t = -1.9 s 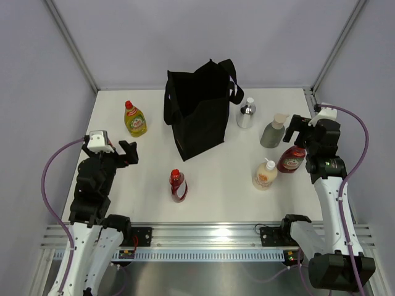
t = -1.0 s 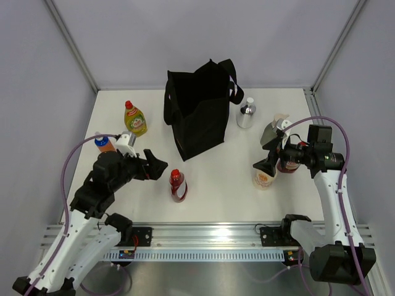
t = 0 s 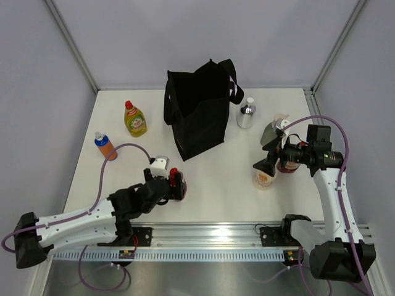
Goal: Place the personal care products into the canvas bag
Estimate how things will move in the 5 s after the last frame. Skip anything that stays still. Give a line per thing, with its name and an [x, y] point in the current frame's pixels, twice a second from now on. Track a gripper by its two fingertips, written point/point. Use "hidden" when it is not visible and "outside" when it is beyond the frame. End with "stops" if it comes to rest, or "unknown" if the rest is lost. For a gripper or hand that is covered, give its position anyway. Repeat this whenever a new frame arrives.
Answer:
black canvas bag: [201, 109] [201, 109] [201, 109] [201, 109] [201, 109] [201, 111] [204, 113] stops
red bottle with white label: [178, 185] [177, 183] [182, 169] [191, 93] [200, 68] [210, 89] hidden [191, 109] stops
robot's left gripper: [164, 181]/[184, 184] [171, 179]/[180, 180] [174, 170]/[181, 173] [185, 90]/[193, 92] [195, 66]/[203, 67] [210, 92]/[216, 95] [213, 89]/[226, 98] [204, 87]/[219, 94] [161, 93]/[182, 101] [146, 139]/[167, 146] [145, 138]/[166, 146]
robot's right gripper: [253, 165]/[262, 148] [254, 166]/[262, 149] [254, 167]/[262, 150] [254, 167]/[263, 150] [254, 168]/[262, 151] [254, 169]/[262, 151] [254, 168]/[262, 151] [254, 168]/[263, 151] [260, 168]/[273, 154] [257, 169]/[272, 157] [257, 178]/[271, 165]

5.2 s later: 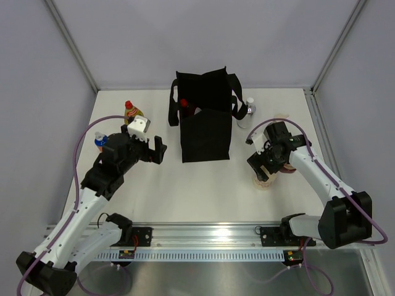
cream pump bottle: [265, 175] [259, 167] [241, 140] [221, 107] [202, 91] hidden hidden hidden hidden hidden hidden
robot's left gripper: [145, 138]/[166, 146] [145, 138]/[166, 146] [144, 138]/[165, 145] [143, 139]/[164, 146] [142, 141]/[163, 148] [142, 145]/[163, 152] [141, 146]/[162, 153] [133, 147]/[155, 149] [130, 147]/[153, 146] [123, 136]/[144, 133] [124, 126]/[144, 128]
robot's right gripper: [259, 179]/[272, 167] [258, 182]/[269, 170] [251, 165]/[261, 151] [220, 94]/[230, 79] [205, 94]/[216, 82] [191, 108]/[201, 95] [199, 112]/[209, 100] [198, 112]/[210, 98] [203, 95]/[216, 78] [226, 147]/[232, 125] [228, 163]/[230, 142]

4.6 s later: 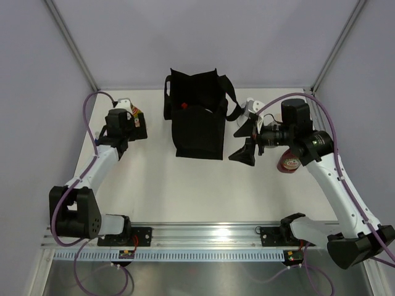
yellow dish soap bottle: [135, 120] [135, 120] [135, 120] [135, 120] [140, 122] [151, 117] [169, 95] [186, 88] [202, 102] [208, 110] [209, 115]
robot's left gripper: [122, 132]/[143, 130] [122, 127]/[142, 129] [125, 116]/[144, 120] [129, 114]/[143, 117] [135, 117]/[140, 118] [148, 109]/[156, 110] [158, 92]/[167, 95] [186, 75]/[195, 80] [201, 101]/[206, 107] [206, 112]/[210, 118] [200, 103]/[212, 116]
robot's right gripper: [229, 157]/[234, 135] [228, 163]/[229, 142] [228, 163]/[230, 143] [230, 162]/[232, 142] [233, 161]/[234, 142] [234, 161]/[235, 142] stops

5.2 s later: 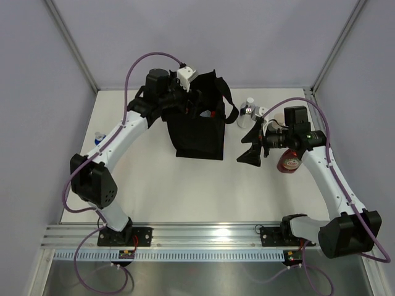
red Fairy dish soap bottle: [291, 158] [291, 158] [291, 158] [292, 158] [293, 157] [292, 155] [265, 139] [213, 93] [206, 98] [197, 107] hidden
robot's left gripper: [193, 94]/[207, 107] [150, 106]/[172, 118] [144, 141]/[165, 151] [144, 143]/[165, 153] [144, 143]/[165, 153] [144, 143]/[165, 153] [145, 143]/[165, 153] [146, 142]/[166, 153] [145, 144]/[165, 154] stops
robot's right gripper: [237, 159]/[241, 141] [255, 124]/[274, 115] [282, 151]/[295, 133] [294, 160]/[300, 141] [298, 157]/[301, 141] [297, 158]/[299, 147] [270, 141]/[276, 130] [225, 97]/[231, 83] [203, 97]/[208, 85] [194, 110]/[199, 99] [193, 111]/[197, 98]

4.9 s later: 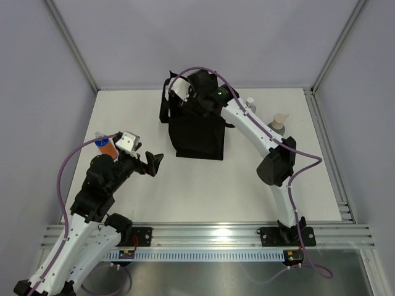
orange bottle with blue top: [106, 147] [106, 147] [106, 147] hidden hidden [106, 147] [106, 145] [109, 144] [141, 121] [173, 84] [196, 101]
robot's left gripper: [142, 144]/[163, 154] [142, 144]/[163, 155] [141, 144]/[162, 153] [126, 150]/[148, 146] [111, 158]/[130, 143] [95, 152]/[112, 138] [95, 149]/[112, 138] [102, 144]/[114, 137] [140, 119]/[154, 118] [164, 76]/[179, 76] [190, 94]/[203, 95]
robot's right gripper: [194, 111]/[199, 99] [187, 112]/[188, 100] [203, 120]/[207, 109] [197, 116]/[204, 101] [204, 121]/[209, 101] [227, 149]/[231, 129] [233, 146]/[237, 129] [232, 147]/[236, 129] [234, 146]/[238, 129] [238, 143]/[243, 127] [240, 142]/[246, 126]

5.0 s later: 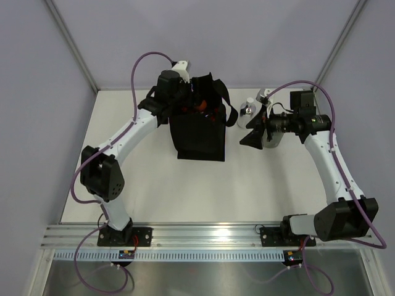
orange bottle with blue top: [198, 102] [204, 105] [198, 104] [186, 102] stops
grey-green pump bottle: [273, 132] [273, 132] [273, 132] [273, 132] [273, 132] [272, 130] [273, 130] [276, 132] [264, 138] [255, 131] [231, 92]
robot's left gripper: [191, 95]/[204, 96] [198, 95]/[217, 97] [189, 78]/[209, 84] [151, 119]/[173, 128] [134, 139]/[157, 146] [130, 143]/[153, 149] [129, 144]/[153, 149] [129, 143]/[152, 149] [128, 144]/[152, 149] [128, 144]/[152, 150] [125, 144]/[149, 149]
robot's right gripper: [240, 142]/[246, 126] [242, 140]/[249, 126] [249, 134]/[258, 122] [260, 127]/[278, 120] [271, 121]/[291, 127] [262, 122]/[282, 129] [267, 125]/[285, 131] [270, 127]/[288, 132] [255, 142]/[271, 139] [252, 138]/[266, 128] [218, 93]/[229, 76]

